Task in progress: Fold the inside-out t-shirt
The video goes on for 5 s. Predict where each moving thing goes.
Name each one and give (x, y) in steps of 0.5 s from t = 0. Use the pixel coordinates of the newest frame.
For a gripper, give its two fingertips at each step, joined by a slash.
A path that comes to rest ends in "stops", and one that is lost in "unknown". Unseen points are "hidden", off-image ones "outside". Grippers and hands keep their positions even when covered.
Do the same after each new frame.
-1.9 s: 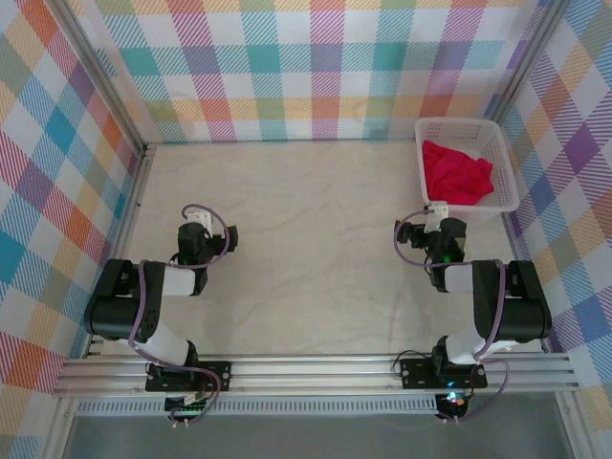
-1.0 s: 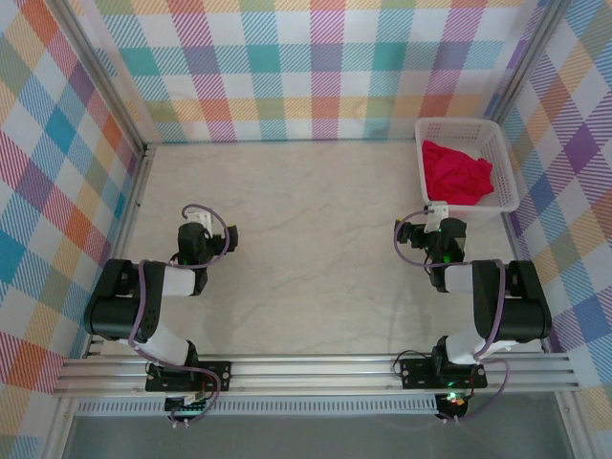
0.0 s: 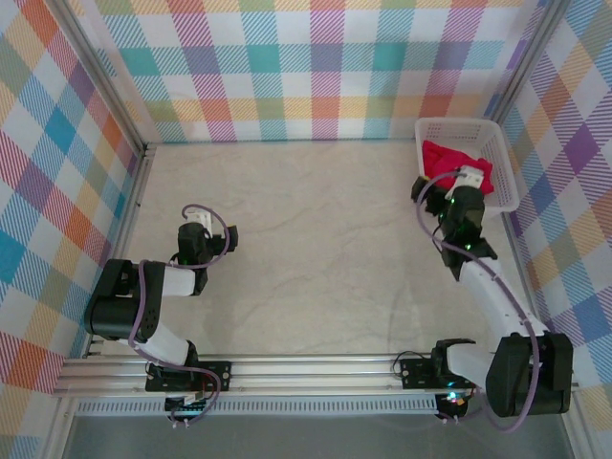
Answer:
red t-shirt: (454, 175) (454, 175) (454, 175) (451, 160) (447, 145) (355, 177) (323, 221) (320, 229) (312, 227) (299, 223) (285, 220)
robot's left gripper: (197, 229)/(228, 227) (196, 225)/(228, 223) (169, 223)/(201, 207) (211, 233)/(235, 218) (220, 225)/(242, 212) (219, 225)/(242, 212) (223, 239)/(244, 228) (269, 281)/(286, 274) (286, 276)/(289, 275) (223, 225)/(224, 225) (159, 187)/(160, 186)
robot's right gripper: (426, 179)/(459, 190) (439, 157)/(455, 175) (437, 172)/(438, 173) (431, 162)/(432, 163) (452, 70)/(452, 71) (389, 29)/(390, 29) (358, 118)/(372, 127) (348, 200)/(364, 208) (326, 229)/(333, 234) (341, 176)/(342, 177) (383, 152)/(384, 152)

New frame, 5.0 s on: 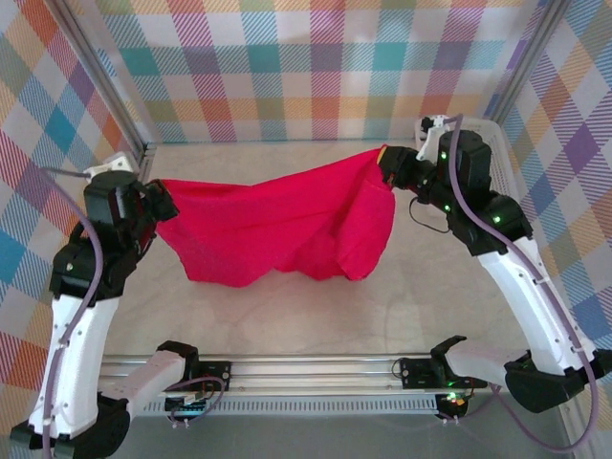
red t-shirt: (285, 220) (295, 241) (295, 241) (295, 241) (295, 241) (295, 240) (296, 238) (301, 201) (287, 172) (288, 212) (304, 251)
robot's left gripper: (159, 187)/(159, 187) (198, 184)/(216, 178) (200, 233)/(215, 223) (208, 237)/(220, 229) (215, 231)/(215, 231) (207, 221)/(207, 221) (191, 201)/(192, 201) (166, 153)/(167, 152) (82, 107)/(83, 106) (171, 101)/(171, 101) (203, 192)/(217, 183)
robot's right gripper: (383, 152)/(384, 152) (364, 153)/(381, 162) (353, 219)/(369, 225) (352, 223)/(368, 230) (349, 231)/(364, 238) (359, 232)/(359, 233) (366, 191)/(367, 192) (391, 130)/(392, 130) (459, 82)/(460, 82) (388, 78)/(389, 78) (344, 147)/(363, 153)

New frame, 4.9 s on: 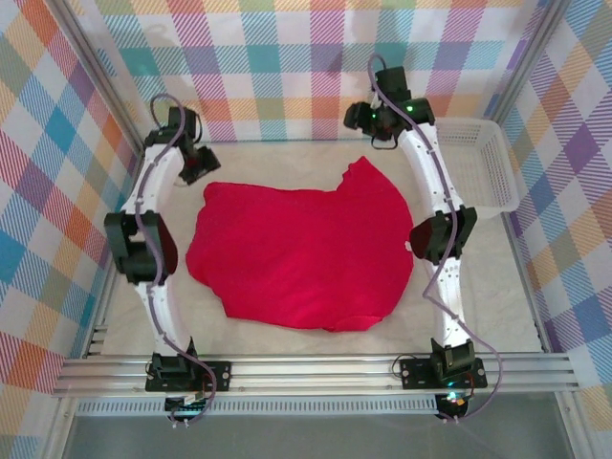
red t-shirt: (304, 251) (304, 251) (293, 236) (299, 234) (303, 234) (303, 227) stops
robot's left gripper: (199, 176)/(213, 167) (234, 223)/(245, 214) (221, 242)/(229, 233) (285, 283)/(294, 278) (265, 235)/(274, 229) (255, 256)/(261, 250) (242, 245)/(251, 238) (244, 266)/(254, 261) (248, 269)/(258, 264) (259, 265)/(271, 262) (293, 262)/(306, 268)
robot's right gripper: (349, 121)/(368, 128) (331, 256)/(351, 261) (332, 223)/(349, 230) (310, 183)/(326, 190) (331, 220)/(347, 225) (344, 207)/(355, 211) (340, 210)/(354, 212) (340, 283)/(356, 284) (347, 288)/(351, 289) (341, 267)/(342, 267) (339, 237)/(339, 237)

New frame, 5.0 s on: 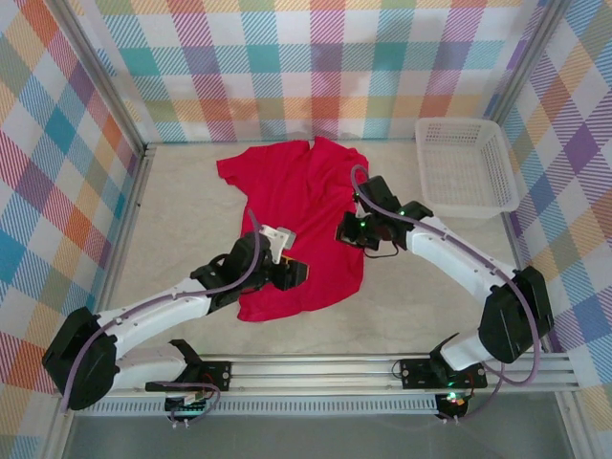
red t-shirt: (300, 224) (300, 224) (300, 223) (298, 217) (297, 214) (297, 211) (297, 211) (299, 210) (303, 207) (315, 204) (315, 223)
robot's left gripper: (293, 262)/(307, 268) (281, 262)/(295, 267) (279, 263)/(294, 267) (300, 268)/(317, 281) (294, 261)/(315, 273) (279, 251)/(289, 254) (298, 248)/(322, 258) (287, 233)/(308, 238) (252, 234)/(253, 234) (272, 209)/(273, 209) (286, 241)/(288, 241)
robot's right gripper: (338, 237)/(339, 237) (350, 285)/(361, 287) (356, 288)/(356, 288) (341, 251)/(342, 251) (336, 234)/(337, 234) (343, 228)/(344, 228) (343, 226)/(343, 226) (346, 222)/(347, 222) (350, 218)/(351, 218) (380, 185)/(380, 185) (382, 187)/(383, 187)

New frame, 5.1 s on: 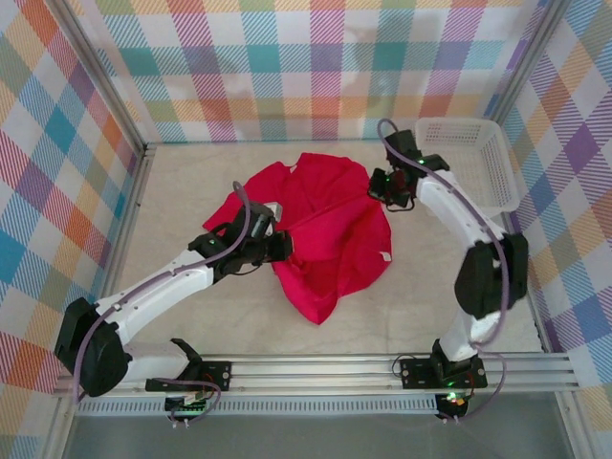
red t-shirt: (314, 228) (308, 228) (312, 213) (296, 204) (302, 213) (309, 223) (290, 215) (294, 208) (296, 246) stops
robot's left gripper: (288, 244)/(289, 244) (296, 233)/(297, 233) (325, 203)/(326, 203) (310, 185)/(311, 184) (276, 201)/(277, 201) (295, 209)/(296, 209) (275, 186)/(276, 186) (239, 232)/(240, 232) (251, 224)/(268, 217) (284, 234)/(298, 229) (277, 204)/(277, 204)
robot's right gripper: (375, 194)/(378, 195) (336, 254)/(340, 255) (276, 213)/(297, 223) (269, 192)/(290, 203) (357, 198)/(371, 208) (312, 220)/(330, 229) (299, 223)/(299, 223) (297, 185)/(298, 185) (302, 219)/(303, 220) (298, 218)/(299, 218) (304, 222)/(305, 222)

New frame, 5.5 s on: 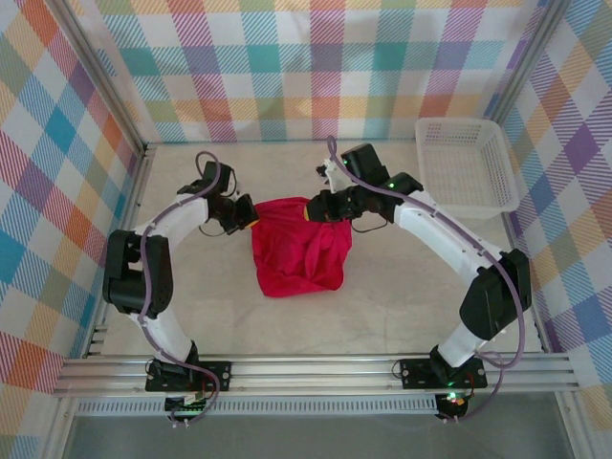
red t-shirt: (299, 246) (294, 252) (291, 255) (298, 239) (300, 224) (296, 230) (295, 230) (295, 230) (274, 206) (259, 223) (250, 233)
robot's left gripper: (254, 220)/(254, 220) (238, 227)/(242, 224) (273, 228)/(289, 221) (302, 203)/(303, 202) (286, 178)/(287, 178) (275, 204)/(291, 198) (271, 219)/(289, 215) (289, 217)/(289, 217) (240, 159)/(240, 159) (257, 196)/(257, 196) (255, 191)/(256, 191)
robot's right gripper: (306, 215)/(308, 215) (317, 240)/(336, 243) (319, 242)/(319, 242) (339, 226)/(340, 227) (362, 209)/(363, 209) (332, 229)/(344, 233) (324, 229)/(335, 233) (310, 221)/(321, 225) (356, 217)/(356, 218) (324, 226)/(341, 233) (278, 207)/(285, 211)

